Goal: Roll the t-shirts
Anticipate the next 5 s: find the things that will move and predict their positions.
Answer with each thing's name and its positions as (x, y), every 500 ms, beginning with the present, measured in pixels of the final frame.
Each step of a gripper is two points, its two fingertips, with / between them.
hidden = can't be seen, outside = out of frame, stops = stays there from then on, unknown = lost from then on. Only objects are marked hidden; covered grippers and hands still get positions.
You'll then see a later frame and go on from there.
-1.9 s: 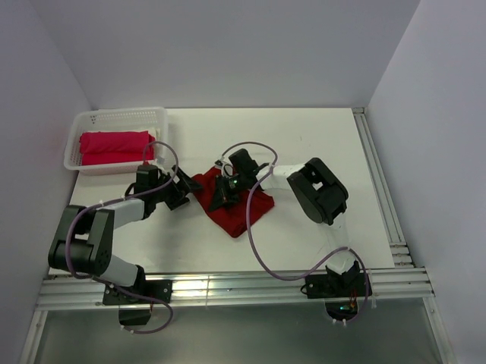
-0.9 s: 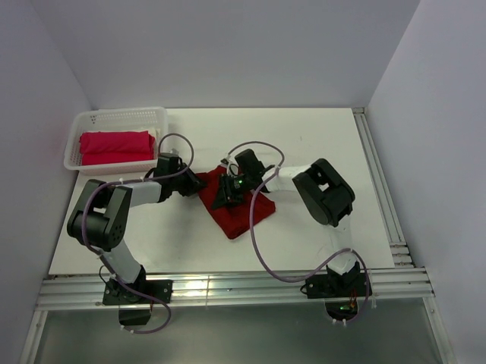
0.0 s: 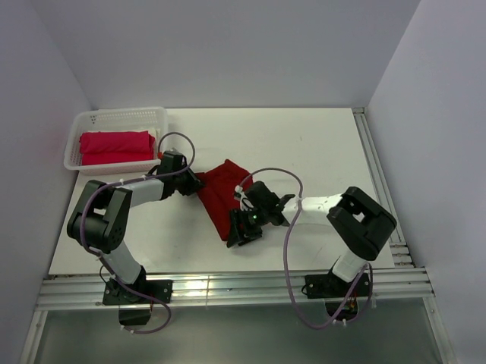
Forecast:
robot's left gripper: (201, 187)/(204, 185) (200, 186)/(203, 184) (199, 189)/(202, 187) (201, 190)/(204, 188) (202, 189)/(205, 187) (203, 189)/(206, 187) (203, 189)/(206, 187) (203, 189)/(206, 187) (198, 191)/(210, 180) (196, 186)/(208, 174) (205, 189)/(218, 180)
robot's right gripper: (227, 245)/(238, 244) (224, 220)/(246, 213) (200, 218)/(221, 202) (205, 212)/(223, 197) (205, 214)/(222, 201) (203, 218)/(220, 204) (208, 217)/(223, 204) (216, 207)/(217, 206) (220, 208)/(223, 207) (219, 207)/(221, 208) (215, 211)/(217, 212)

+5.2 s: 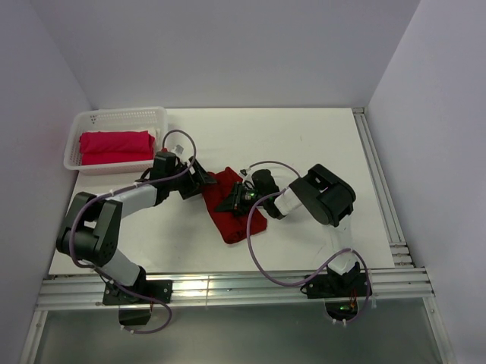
robot's left gripper: (202, 191)/(215, 181) (201, 196)/(215, 185) (207, 190)/(211, 186) (205, 189)/(209, 185) (204, 188)/(208, 184) (201, 189)/(205, 185) (199, 192)/(203, 188) (198, 193)/(202, 189) (200, 192)/(204, 188) stops
robot's right gripper: (215, 211)/(217, 212) (215, 211)/(216, 212) (215, 211)/(217, 212) (219, 218)/(226, 222) (220, 246)/(232, 248) (217, 216)/(238, 211) (201, 214)/(220, 202) (202, 210)/(220, 198) (203, 219)/(220, 208) (206, 224)/(222, 213) (215, 216)/(216, 215)

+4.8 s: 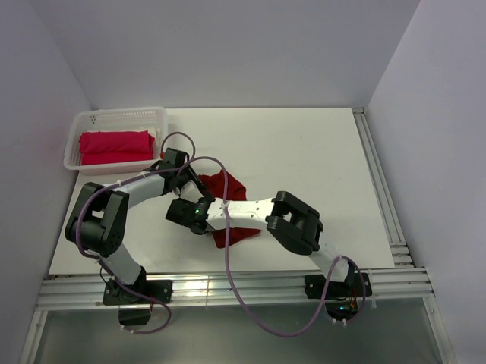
dark red t-shirt: (228, 208) (231, 210) (233, 209) (227, 212) (227, 212) (228, 212) (230, 216) (228, 220) (224, 211) stops
robot's left gripper: (202, 193)/(207, 189) (200, 197)/(211, 187) (196, 186)/(209, 173) (203, 189)/(216, 178) (207, 194)/(221, 184) (213, 191)/(216, 188) (213, 195)/(217, 192) (212, 196)/(215, 192) (206, 191)/(210, 188) stops
robot's right gripper: (209, 221)/(221, 212) (217, 218)/(221, 217) (220, 214)/(224, 215) (215, 217)/(217, 219) (213, 218)/(216, 219) (214, 217)/(217, 219) (216, 225)/(222, 227) (221, 262)/(230, 264) (220, 250)/(239, 248) (203, 220)/(224, 209) (209, 214)/(227, 203)

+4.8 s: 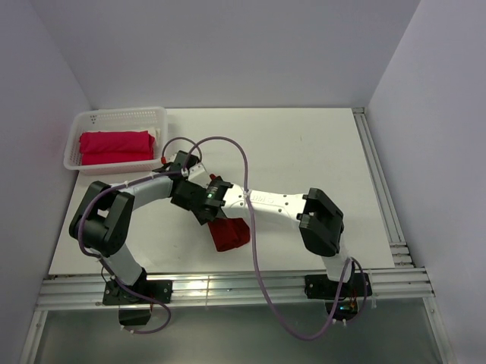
robot's left gripper: (204, 194)/(207, 191) (206, 194)/(210, 191) (207, 194)/(211, 191) (208, 195)/(212, 192) (208, 195)/(212, 192) (204, 201)/(214, 192) (199, 194)/(213, 179) (208, 197)/(223, 185) (213, 200)/(227, 191) (220, 196)/(229, 190) (222, 192)/(227, 188)
robot's right gripper: (209, 213)/(228, 202) (209, 223)/(227, 211) (203, 226)/(221, 214) (206, 230)/(221, 219) (214, 224)/(221, 219) (227, 221)/(228, 221) (232, 219)/(233, 219) (229, 220)/(230, 221) (231, 222)/(232, 222) (228, 221)/(229, 221) (234, 222)/(242, 225)

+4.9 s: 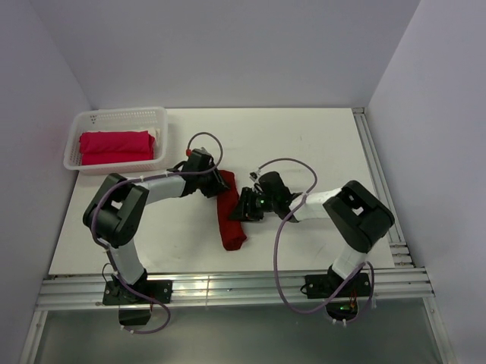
robot's left gripper: (222, 191)/(228, 188) (218, 191)/(224, 187) (209, 196)/(214, 191) (207, 200)/(211, 194) (206, 201)/(210, 195) (196, 211)/(208, 197) (176, 204)/(191, 187) (184, 207)/(198, 192) (192, 211)/(205, 195) (198, 204)/(210, 192) (205, 199)/(205, 199)
robot's right gripper: (230, 219)/(236, 220) (234, 236)/(249, 240) (248, 236)/(259, 252) (237, 231)/(246, 250) (235, 235)/(240, 246) (244, 235)/(244, 235) (263, 224)/(263, 224) (270, 226)/(271, 226) stops

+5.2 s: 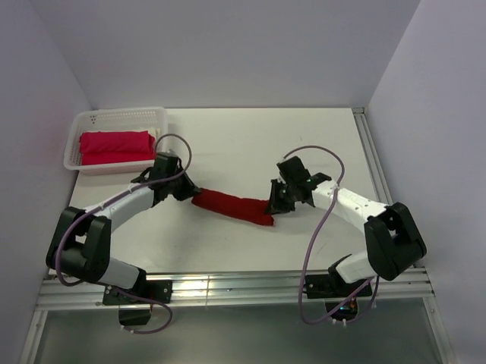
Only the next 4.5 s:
dark red t-shirt: (233, 207) (209, 167) (181, 151) (197, 150) (234, 152) (211, 152) (209, 166) (209, 170) stops
white plastic basket: (117, 140) (117, 140) (117, 140) (153, 146) (206, 155) (213, 157) stops
thick pink rolled t-shirt: (116, 143) (116, 143) (116, 143) (150, 148) (201, 156) (210, 159) stops
slim pink rolled t-shirt: (117, 158) (117, 158) (117, 158) (151, 164) (200, 173) (208, 175) hidden hidden hidden hidden
robot's left gripper: (200, 191)/(200, 191) (177, 150)/(177, 150) (147, 144)/(147, 144) (163, 145)/(163, 145) (221, 165)/(221, 165) (177, 136)/(177, 136) (179, 160)/(179, 160) (177, 160)/(178, 160) (171, 161)/(178, 156) (170, 141)/(177, 137)
robot's right gripper: (267, 212)/(268, 212) (248, 173)/(249, 173) (206, 150)/(207, 150) (207, 155)/(208, 155) (246, 137)/(247, 137) (244, 154)/(244, 154) (242, 173)/(242, 174) (238, 179)/(239, 179) (236, 177)/(243, 179) (236, 164)/(245, 167)

